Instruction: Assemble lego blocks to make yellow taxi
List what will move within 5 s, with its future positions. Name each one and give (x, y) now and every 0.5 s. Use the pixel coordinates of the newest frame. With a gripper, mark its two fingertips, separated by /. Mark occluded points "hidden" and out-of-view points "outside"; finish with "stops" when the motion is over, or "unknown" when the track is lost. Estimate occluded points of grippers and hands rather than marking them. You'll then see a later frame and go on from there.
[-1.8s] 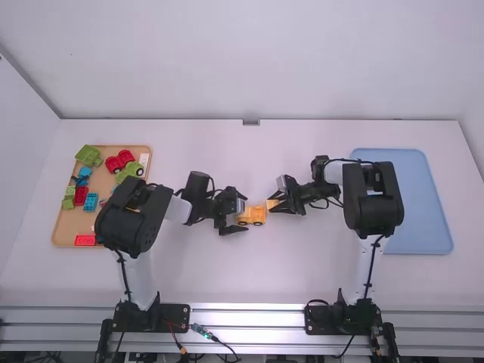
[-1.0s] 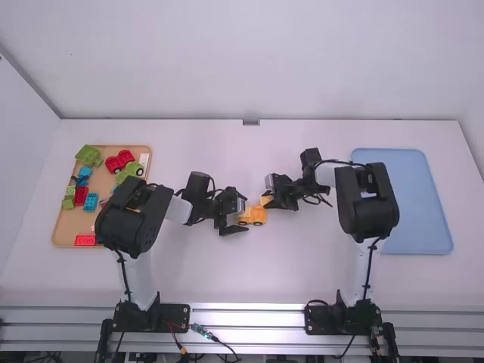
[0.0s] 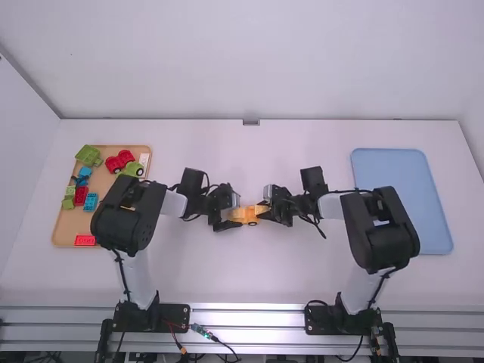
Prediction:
robot's left gripper: (240, 198)/(242, 224) (241, 204)/(242, 225) (242, 205)/(242, 226) (243, 207)/(243, 225) (243, 201)/(244, 229) (248, 203)/(249, 228) (245, 203)/(248, 226) (246, 206)/(248, 222) stops

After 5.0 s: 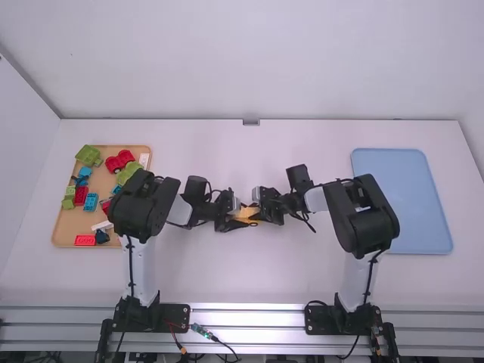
robot's right gripper: (249, 217)/(249, 209) (248, 225)/(247, 204) (257, 214)/(257, 198) (252, 209)/(252, 209) (251, 208)/(251, 208) (249, 212)/(249, 212) (245, 214)/(245, 214) (246, 213)/(246, 213) (255, 202)/(255, 202) (258, 183)/(258, 183) (273, 186)/(276, 179)

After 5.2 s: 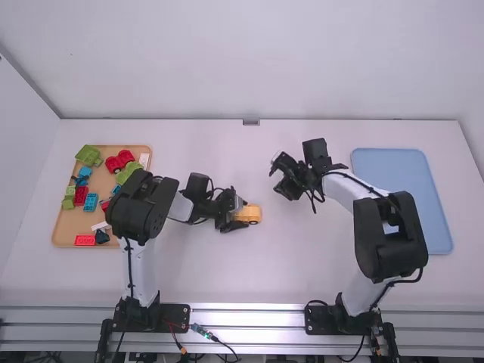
robot's left gripper: (246, 205)/(248, 225) (242, 202)/(244, 228) (207, 196)/(215, 222) (129, 176)/(160, 181) (96, 202)/(128, 195) (106, 204)/(133, 196) (111, 211)/(133, 204) (111, 215)/(131, 207) (114, 212)/(134, 205) (108, 214)/(128, 206) (112, 215)/(131, 208)
robot's right gripper: (275, 188)/(284, 175) (273, 191)/(290, 170) (273, 187)/(290, 166) (273, 187)/(290, 166) (272, 182)/(289, 160) stops

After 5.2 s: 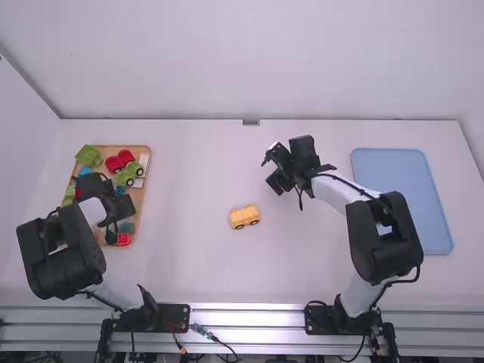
robot's left gripper: (111, 215)/(131, 207) (112, 213)/(130, 205) (109, 208)/(129, 200) (113, 212)/(132, 205) (116, 212)/(130, 206) (117, 212)/(128, 208) (119, 211)/(127, 207) (115, 192)/(123, 188) (163, 174)/(171, 176) (211, 188)/(215, 195) (224, 200)/(227, 208)
robot's right gripper: (270, 179)/(289, 159) (270, 179)/(289, 159) (270, 179)/(289, 159) (269, 179)/(289, 159) (270, 179)/(289, 159) (269, 179)/(289, 158) (269, 178)/(289, 158) (273, 177)/(293, 157) (275, 182)/(292, 162) (266, 196)/(276, 173) (261, 217)/(264, 190)

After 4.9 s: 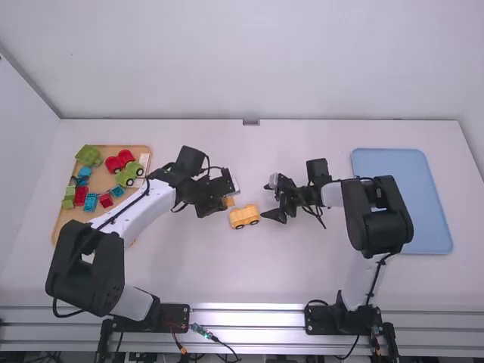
yellow wheeled car base: (245, 217) (245, 217) (245, 217) (245, 217) (244, 218) (244, 217) (245, 217) (254, 213) (260, 210) stops
light yellow curved brick: (252, 210) (252, 210) (252, 210) (252, 210) (251, 212) (251, 212) (252, 212) (260, 209) (267, 206) stops
orange-yellow brick: (227, 202) (228, 206) (232, 209) (231, 209) (230, 213) (230, 216) (230, 217) (222, 216) stops
robot's left gripper: (223, 199)/(226, 207) (224, 204)/(227, 212) (227, 206)/(230, 214) (227, 205)/(230, 213) (226, 207)/(229, 215) (231, 210)/(232, 218) (232, 212)/(234, 220) (222, 210)/(224, 218) (220, 212)/(221, 220) (222, 212)/(222, 220) (221, 200)/(223, 227)
robot's right gripper: (261, 214)/(264, 188) (255, 225)/(255, 196) (251, 224)/(250, 197) (247, 230)/(244, 203) (245, 227)/(243, 208) (246, 224)/(244, 207) (247, 223)/(246, 206) (254, 219)/(255, 202) (261, 221)/(261, 201) stops

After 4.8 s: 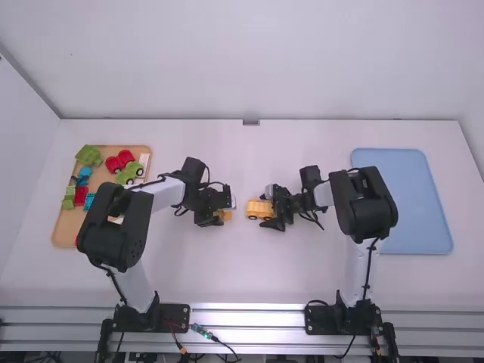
yellow wheeled car base: (260, 210) (260, 210) (260, 210) (260, 210) (260, 210) (260, 210) (260, 210) (260, 210) (259, 211) (254, 216) (251, 218)
light yellow curved brick: (267, 206) (267, 206) (267, 206) (267, 206) (267, 206) (267, 206) (267, 206) (267, 206) (266, 207) (261, 212) (259, 213)
orange-yellow brick: (223, 216) (222, 214) (222, 214) (222, 214) (222, 214) (223, 213) (226, 211) (234, 204) (240, 202) (246, 207) (249, 209)
robot's left gripper: (222, 208)/(222, 224) (222, 200)/(224, 226) (222, 197)/(226, 224) (222, 203)/(226, 221) (221, 206)/(224, 222) (221, 209)/(223, 219) (221, 211)/(223, 215) (231, 201)/(232, 207) (239, 200)/(240, 206) (248, 206)/(248, 213) (247, 205)/(248, 212)
robot's right gripper: (260, 224)/(261, 198) (260, 223)/(260, 198) (258, 220)/(261, 194) (257, 220)/(262, 195) (257, 220)/(262, 195) (257, 220)/(262, 195) (258, 219)/(261, 196) (258, 220)/(261, 199) (259, 218)/(261, 202) (254, 224)/(254, 207) (252, 225)/(252, 209)

